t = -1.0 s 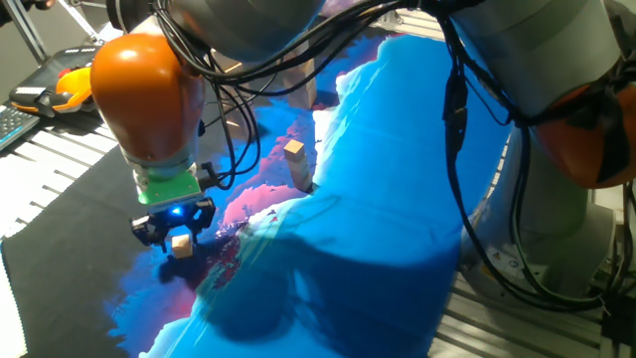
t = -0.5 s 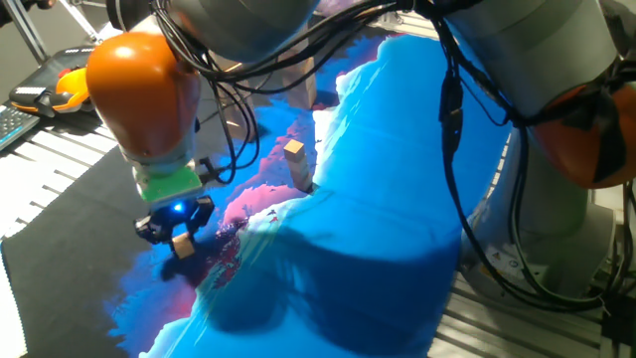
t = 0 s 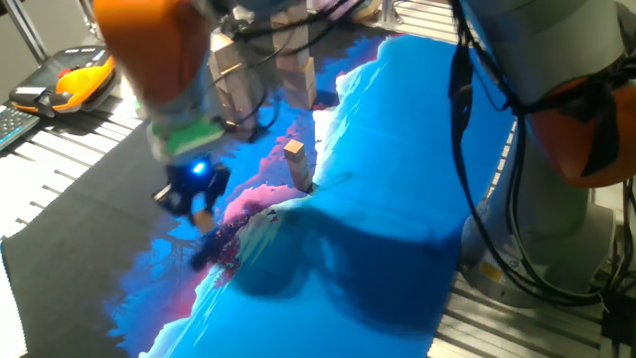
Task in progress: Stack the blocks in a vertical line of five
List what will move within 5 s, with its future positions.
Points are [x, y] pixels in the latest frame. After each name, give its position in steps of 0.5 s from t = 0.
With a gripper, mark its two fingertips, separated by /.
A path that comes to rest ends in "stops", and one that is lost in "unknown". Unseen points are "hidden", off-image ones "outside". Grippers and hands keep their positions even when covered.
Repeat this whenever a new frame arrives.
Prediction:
small wooden cube: [204, 221] [233, 186] [233, 184] [234, 181] [242, 166] [256, 148] [271, 135] [279, 133] [285, 132] [285, 131] [292, 132]
gripper: [186, 226]/[201, 219] [217, 197]/[230, 189] [223, 185]/[234, 176] [223, 185]/[234, 175] [226, 180]/[237, 170] [246, 152]/[255, 142] [266, 134]/[274, 126] [283, 124]/[291, 116] [279, 132]/[287, 123] stops

